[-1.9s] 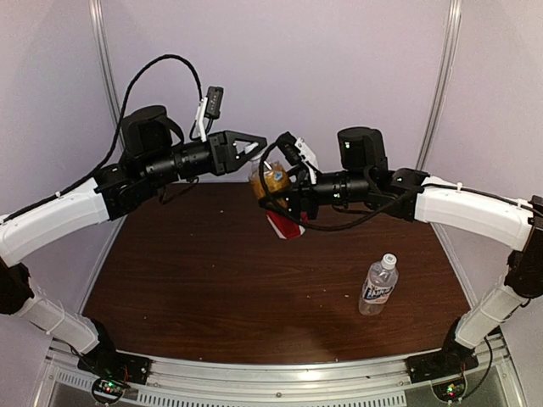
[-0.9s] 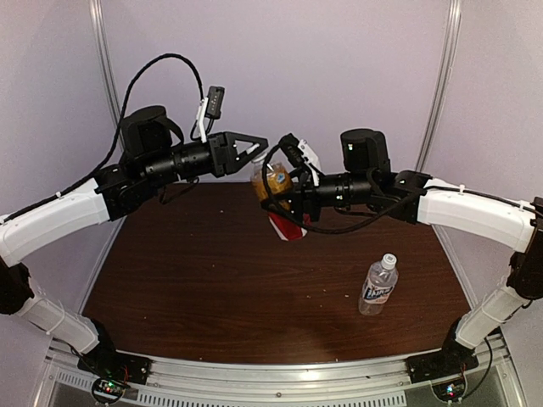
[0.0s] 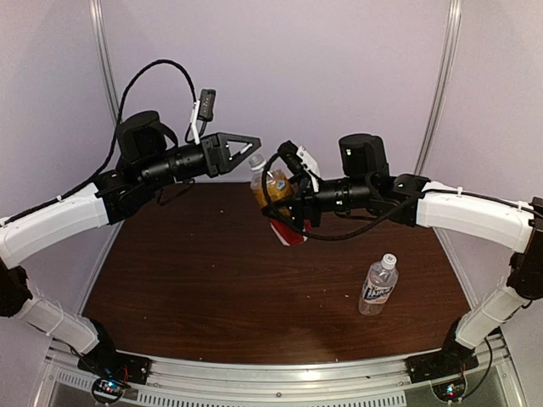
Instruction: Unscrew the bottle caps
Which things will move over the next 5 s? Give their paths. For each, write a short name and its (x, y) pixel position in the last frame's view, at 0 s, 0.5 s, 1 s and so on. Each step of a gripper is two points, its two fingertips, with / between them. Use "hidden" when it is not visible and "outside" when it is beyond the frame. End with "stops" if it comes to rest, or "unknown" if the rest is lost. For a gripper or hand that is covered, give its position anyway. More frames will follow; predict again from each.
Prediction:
amber tea bottle with red label: (278, 203) (280, 203) (282, 203) (282, 206) (283, 208) (283, 208) (281, 212) (277, 217) (275, 223) (272, 227) (262, 226)
white tea bottle cap: (248, 147) (219, 184) (191, 221) (186, 248) (186, 264) (187, 271) stops
robot's left gripper: (254, 142)/(258, 142) (207, 158)/(216, 160) (187, 215)/(197, 216) (183, 242)/(193, 242) (182, 259)/(192, 260) (181, 262)/(195, 263) (189, 218)/(209, 220) (216, 166)/(223, 174) (257, 170)/(261, 181) (261, 185)/(263, 191) (258, 183)/(260, 188)
robot's right gripper: (264, 211)/(272, 194) (266, 209)/(274, 192) (268, 211)/(275, 194) (269, 213)/(277, 197) (269, 216)/(277, 200) (269, 216)/(277, 200) (269, 217)/(276, 201) (264, 228)/(268, 212) (260, 235)/(263, 218) (260, 236)/(263, 219) (259, 239)/(266, 213)

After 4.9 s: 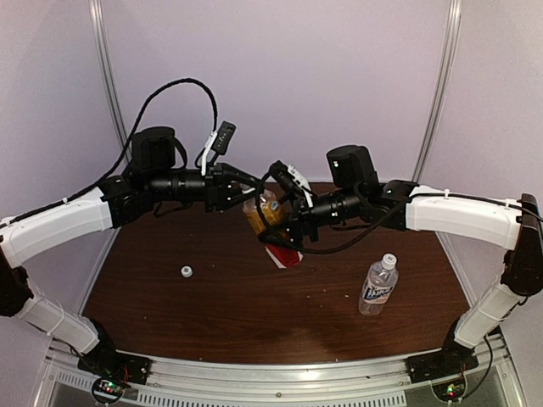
amber tea bottle with red label: (271, 228) (236, 219) (208, 225) (188, 231) stops
clear water bottle: (378, 287) (378, 287) (378, 287) (378, 287) (378, 287) (378, 287) (378, 287) (372, 284) (334, 261) (299, 245) (265, 233)
white water bottle cap: (389, 260) (389, 260) (389, 260) (389, 260) (389, 260) (389, 260) (389, 260) (384, 257) (351, 231) (320, 211) (290, 197)
robot's left gripper: (260, 184)/(263, 189) (234, 184)/(240, 188) (174, 193)/(184, 195) (179, 203)/(188, 204) (182, 204)/(194, 206) (166, 191)/(196, 193) (165, 190)/(194, 190) (164, 190)/(193, 191) (168, 183)/(194, 185) (195, 178)/(211, 193) (233, 191)/(245, 223)
robot's right gripper: (259, 239)/(265, 215) (261, 236)/(273, 212) (264, 229)/(280, 205) (269, 236)/(286, 214) (288, 231)/(311, 211) (324, 224)/(355, 212) (366, 250)/(396, 242) (377, 264)/(392, 259) (361, 248)/(370, 244) (287, 197)/(295, 194) (263, 191)/(270, 190)

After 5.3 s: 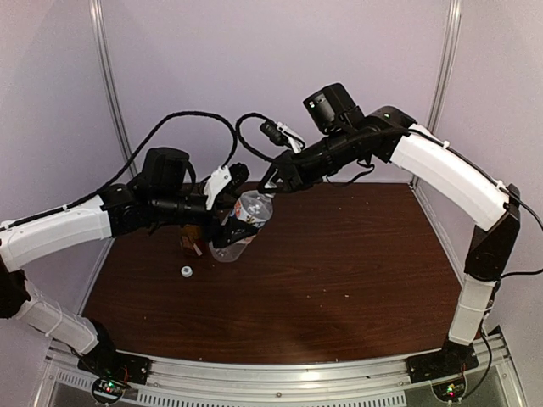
clear water bottle: (242, 225) (243, 226) (252, 225) (259, 218) (260, 222) (260, 228) (258, 236) (262, 223) (260, 219) stops
white water bottle cap: (270, 187) (271, 186) (272, 179) (271, 167) (271, 171) (270, 176) (268, 182) (271, 173) (269, 169) stops
robot's left gripper: (247, 203)/(257, 231) (248, 212)/(255, 231) (258, 211)/(264, 226) (265, 205)/(269, 217) (265, 209)/(269, 218) (268, 216)/(265, 228) (269, 221)/(264, 233) (267, 210)/(270, 221) (264, 205)/(269, 215) stops
robot's right gripper: (261, 190)/(268, 189) (261, 192)/(268, 191) (263, 177)/(280, 174) (262, 166)/(272, 164) (261, 169)/(266, 168) (261, 179)/(261, 174) (262, 186)/(260, 176) (259, 156)/(272, 153) (258, 161)/(273, 160) (259, 165)/(270, 165) (259, 167)/(265, 166)

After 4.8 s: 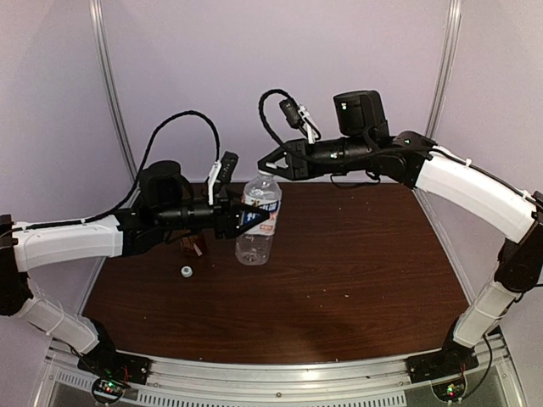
clear water bottle: (259, 218) (258, 219) (256, 233) (260, 221) (260, 217) (257, 217) (256, 217) (255, 227) (257, 226) (259, 219) (257, 213)
white water bottle cap: (268, 168) (267, 169) (266, 179) (269, 170) (269, 167) (267, 167) (266, 167) (264, 173) (267, 172) (269, 168) (268, 164)
robot's left gripper: (262, 205)/(268, 215) (263, 206)/(268, 216) (267, 220)/(260, 232) (268, 209)/(266, 221) (263, 205)/(268, 214) (261, 205)/(267, 214) (260, 205)/(266, 214) (266, 210)/(263, 222) (266, 219)/(255, 232) (267, 202)/(268, 215) (260, 199)/(267, 210)
robot's right gripper: (261, 165)/(266, 165) (260, 168)/(265, 166) (262, 179)/(260, 174) (263, 166)/(269, 158) (261, 151)/(280, 151) (258, 164)/(270, 164) (257, 165)/(264, 165) (260, 169)/(259, 165) (265, 180)/(258, 171) (262, 151)/(271, 143) (257, 152)/(277, 151)

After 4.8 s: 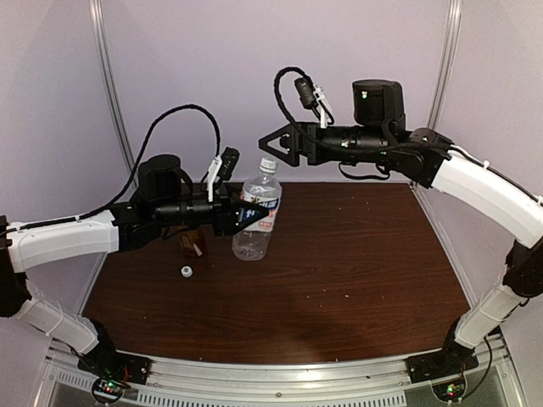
clear water bottle: (257, 213) (256, 212) (255, 211) (254, 212) (255, 220) (255, 230) (258, 224) (259, 214) (256, 210) (254, 209) (253, 219)
robot's left gripper: (261, 200)/(267, 211) (259, 200)/(266, 210) (257, 198)/(265, 209) (256, 198)/(265, 208) (263, 205)/(265, 217) (266, 217)/(258, 231) (267, 211)/(263, 225) (264, 200)/(267, 213) (258, 196)/(264, 207) (256, 195)/(263, 206) (262, 203)/(261, 217)
robot's right gripper: (260, 144)/(280, 142) (259, 157)/(272, 157) (257, 160)/(270, 160) (258, 162)/(265, 161) (258, 167)/(260, 164) (261, 176)/(258, 170) (259, 171)/(261, 161) (257, 146)/(274, 141) (248, 153)/(267, 151) (251, 157)/(259, 156) (252, 167)/(254, 160)

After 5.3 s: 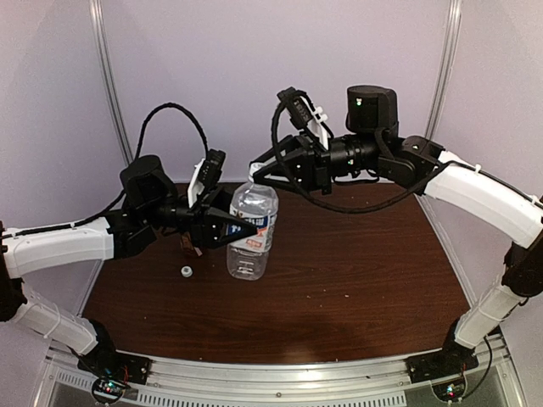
clear water bottle: (252, 227) (255, 222) (255, 211) (253, 209) (253, 211) (253, 217) (251, 233) (253, 227) (255, 213) (253, 211) (251, 211)
white water bottle cap: (258, 172) (261, 168) (263, 161) (261, 159) (261, 161) (261, 167) (259, 178) (259, 173) (262, 163) stops
robot's left gripper: (263, 213)/(255, 229) (263, 208)/(259, 224) (259, 198)/(264, 211) (255, 196)/(262, 207) (255, 196)/(262, 208) (258, 202)/(260, 216) (262, 220)/(254, 234) (262, 213)/(257, 228) (260, 200)/(263, 213) (256, 198)/(262, 210) (253, 198)/(261, 210)
robot's right gripper: (255, 177)/(252, 168) (255, 174)/(256, 158) (256, 147)/(274, 140) (248, 159)/(267, 156) (252, 159)/(260, 158) (254, 166)/(257, 162) (257, 183)/(254, 175) (262, 180)/(260, 166) (260, 152)/(274, 143) (245, 160)/(264, 156) (250, 160)/(259, 158)

